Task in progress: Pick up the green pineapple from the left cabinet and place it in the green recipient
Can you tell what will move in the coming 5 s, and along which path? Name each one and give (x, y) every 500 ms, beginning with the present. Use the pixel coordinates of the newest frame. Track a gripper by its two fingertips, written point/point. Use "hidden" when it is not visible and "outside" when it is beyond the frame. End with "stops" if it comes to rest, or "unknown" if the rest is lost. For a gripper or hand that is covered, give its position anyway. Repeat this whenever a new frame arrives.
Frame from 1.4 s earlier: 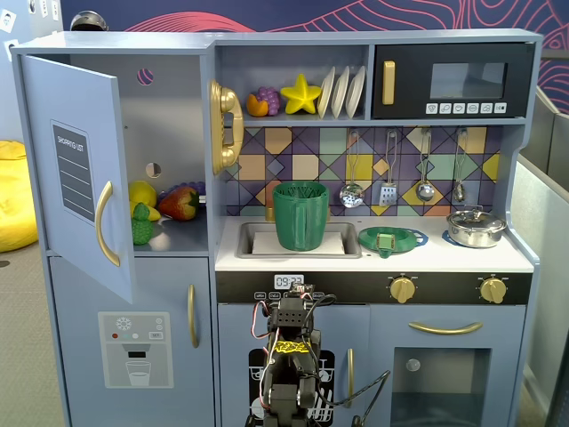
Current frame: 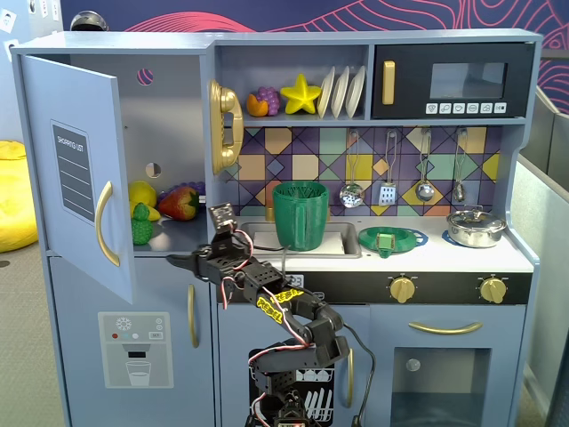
green toy pineapple: (141, 225) (141, 225) (141, 225) (141, 225) (142, 224) (144, 222) (157, 225) (223, 215) hidden hidden hidden
gripper: (194, 231)/(174, 238) (185, 221)/(164, 227) (175, 212)/(154, 219) (157, 211)/(134, 218) (148, 209)/(124, 216) (146, 205)/(137, 208) (159, 206)/(152, 210) (230, 199)/(222, 203) (303, 177)/(295, 178) (314, 150)/(306, 151) (316, 154)/(296, 155)

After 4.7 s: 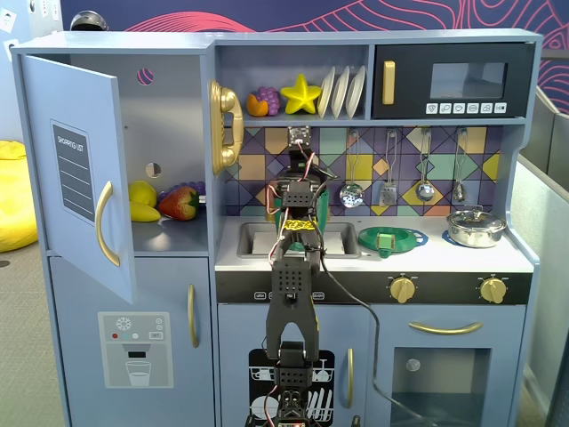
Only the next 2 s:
gripper: (316, 152)/(306, 153) (316, 159)/(295, 161) (307, 167)/(289, 170) (304, 239)/(292, 239) (305, 352)/(300, 352)

